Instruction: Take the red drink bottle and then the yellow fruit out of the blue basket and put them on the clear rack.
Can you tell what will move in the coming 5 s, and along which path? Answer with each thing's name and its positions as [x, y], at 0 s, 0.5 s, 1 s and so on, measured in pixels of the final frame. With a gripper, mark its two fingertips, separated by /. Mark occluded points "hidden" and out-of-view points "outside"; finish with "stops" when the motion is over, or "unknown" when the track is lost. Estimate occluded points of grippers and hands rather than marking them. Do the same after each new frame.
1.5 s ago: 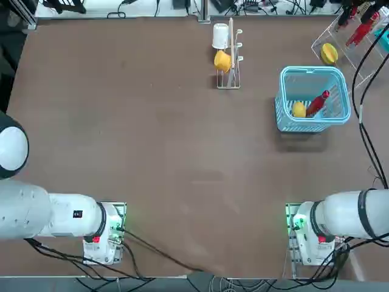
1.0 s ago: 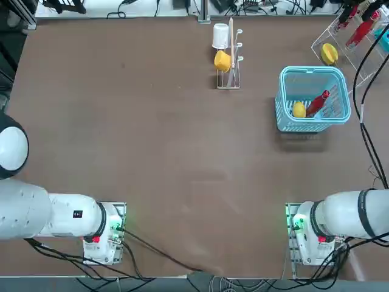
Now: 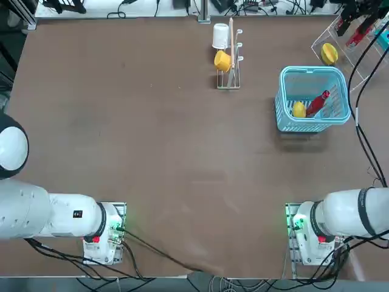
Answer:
right gripper: [339, 34]/[360, 32] [336, 42]/[356, 41] [332, 50]/[351, 49] [325, 69]/[343, 69] [323, 82]/[340, 82] [323, 86]/[340, 86] [320, 89]/[336, 89] [318, 93]/[333, 93] [318, 96]/[331, 96] [318, 98]/[330, 98] [318, 98]/[329, 99]

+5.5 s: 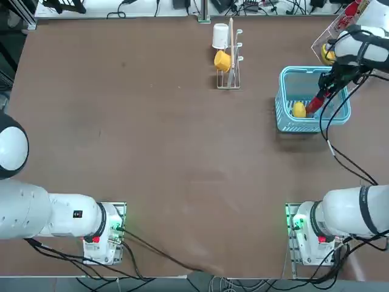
red drink bottle: [317, 102] [333, 78] [349, 54] [365, 57] [377, 52] [380, 54] [379, 55] [379, 55] [377, 57] stops
right gripper: [320, 96]/[328, 97] [338, 69]/[346, 70] [356, 41]/[363, 43] [372, 44]/[379, 46] [387, 39]/[388, 41] outside outside outside outside outside outside

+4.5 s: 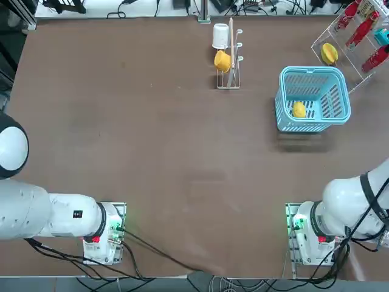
right gripper: outside outside outside outside [362, 25]/[379, 26] [328, 42]/[347, 41] [315, 66]/[333, 65] [303, 90]/[319, 88] [298, 99]/[313, 99] [295, 105]/[310, 106] [292, 110]/[307, 112]

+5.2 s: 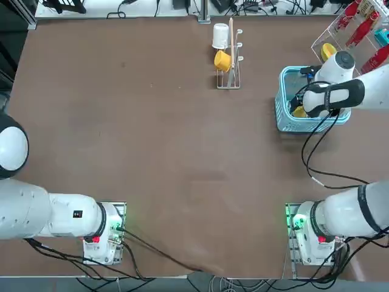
yellow fruit: [299, 110] [298, 111] [298, 112] [299, 111] [307, 100] [323, 87] [346, 72] [359, 62] [356, 64] [349, 68] [345, 71]
right gripper: [291, 112]/[305, 114] [291, 112]/[305, 115] [291, 113]/[305, 116] [292, 111]/[305, 114] [299, 100]/[314, 101] [314, 88]/[329, 87] [336, 74]/[352, 72] [349, 66]/[365, 64] [347, 68]/[361, 66] [342, 70]/[355, 70] [339, 71]/[352, 72]

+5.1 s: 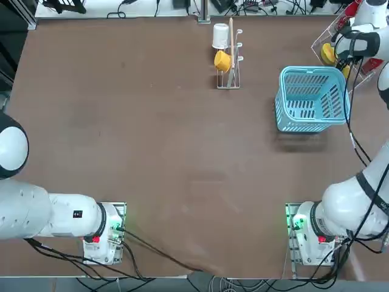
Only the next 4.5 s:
right gripper: [339, 71]/[351, 73] [339, 71]/[351, 73] [339, 72]/[354, 74] [338, 71]/[355, 72] [341, 65]/[358, 66] [342, 55]/[359, 52] [346, 38]/[362, 31] [343, 21]/[361, 17] [344, 17]/[365, 15] [346, 16]/[369, 15]

